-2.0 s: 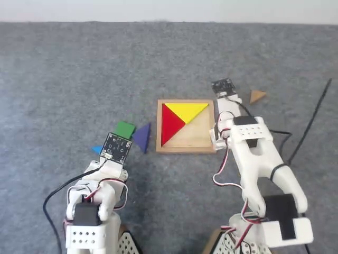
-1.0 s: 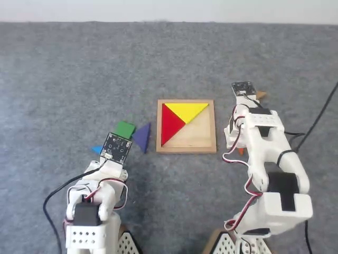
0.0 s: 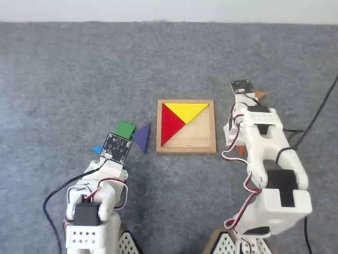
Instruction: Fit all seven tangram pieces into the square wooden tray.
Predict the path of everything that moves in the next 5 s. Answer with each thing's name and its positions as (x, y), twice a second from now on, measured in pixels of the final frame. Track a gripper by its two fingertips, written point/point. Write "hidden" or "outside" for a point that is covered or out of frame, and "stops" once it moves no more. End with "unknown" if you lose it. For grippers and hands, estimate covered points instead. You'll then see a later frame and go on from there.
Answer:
orange parallelogram: (242, 141) (251, 137) (250, 137) (250, 137) (250, 137) (253, 137) (257, 138) (260, 138) (261, 138) (261, 138) (242, 130)
right gripper: (239, 142)/(245, 141) (250, 139)/(255, 139) (242, 129)/(247, 129) (245, 133)/(250, 133) (244, 131)/(249, 131) (247, 131)/(252, 132) (252, 134)/(258, 135) (262, 132)/(270, 134) (257, 132)/(270, 135) (254, 134)/(268, 137) (237, 127)/(248, 128)

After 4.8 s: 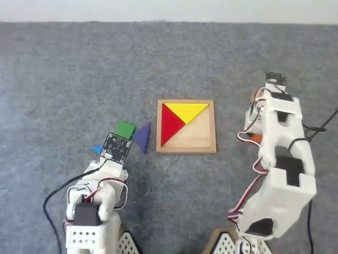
orange parallelogram: (260, 138) (215, 119) (212, 118) (209, 117) (206, 116) (205, 115) (204, 117) stops
right gripper: (255, 134)/(266, 137) (211, 117)/(221, 115) (207, 116)/(218, 114) (204, 115)/(215, 113) (203, 115)/(214, 112) (216, 116)/(228, 115) (212, 118)/(221, 116) (210, 118)/(217, 117) (210, 118)/(216, 117) (209, 117)/(214, 116) (208, 115)/(214, 114)

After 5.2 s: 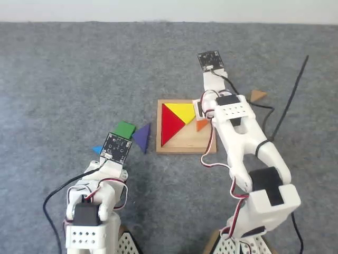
right gripper: (208, 115)/(213, 114) (209, 117)/(214, 116) (209, 118)/(214, 117) (207, 114)/(212, 113) (210, 114)/(215, 113) (231, 109)/(237, 108) (248, 102)/(255, 102) (254, 95)/(261, 99) (255, 93)/(263, 99) (254, 96)/(263, 102) (249, 110)/(262, 113)

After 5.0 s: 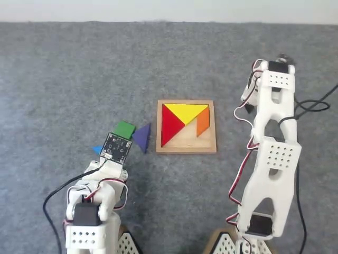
right gripper: (249, 110)/(262, 113) (250, 107)/(262, 110) (251, 104)/(262, 107) (251, 101)/(262, 104) (248, 102)/(259, 106) (249, 103)/(260, 107) (244, 101)/(255, 104) (236, 99)/(247, 102) (247, 108)/(257, 111) (246, 114)/(256, 117) (227, 116)/(237, 118)

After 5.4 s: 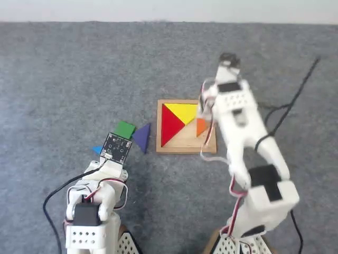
small brown triangle: hidden hidden (195, 129) (190, 132) (185, 133) (183, 133) (182, 133) (182, 133) (182, 133) (184, 135) (188, 137)
right gripper: (211, 118)/(222, 119) (200, 123)/(211, 123) (191, 126)/(202, 126) (188, 127)/(200, 126) (188, 132)/(197, 130) (193, 132)/(200, 131) (203, 128)/(209, 126) (205, 119)/(211, 117) (204, 123)/(209, 121) (201, 128)/(206, 126) (196, 135)/(201, 133)

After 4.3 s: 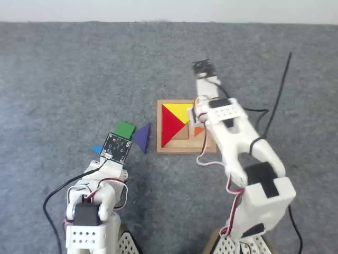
orange parallelogram: (201, 123) (204, 122) (207, 121) (207, 120) (207, 119) (207, 119) (207, 119) (207, 119) hidden hidden hidden
small brown triangle: (182, 133) (186, 136) (190, 139) (190, 140) (190, 141) (190, 141) hidden (191, 141) (193, 142) (194, 142) (195, 142)
right gripper: (203, 125)/(208, 124) (198, 132)/(203, 130) (193, 139)/(198, 137) (193, 137)/(198, 135) (192, 135)/(197, 133) (188, 138)/(192, 136) (189, 140)/(193, 138) (200, 134)/(205, 133) (202, 133)/(206, 131) (203, 132)/(208, 130) (202, 137)/(207, 135)

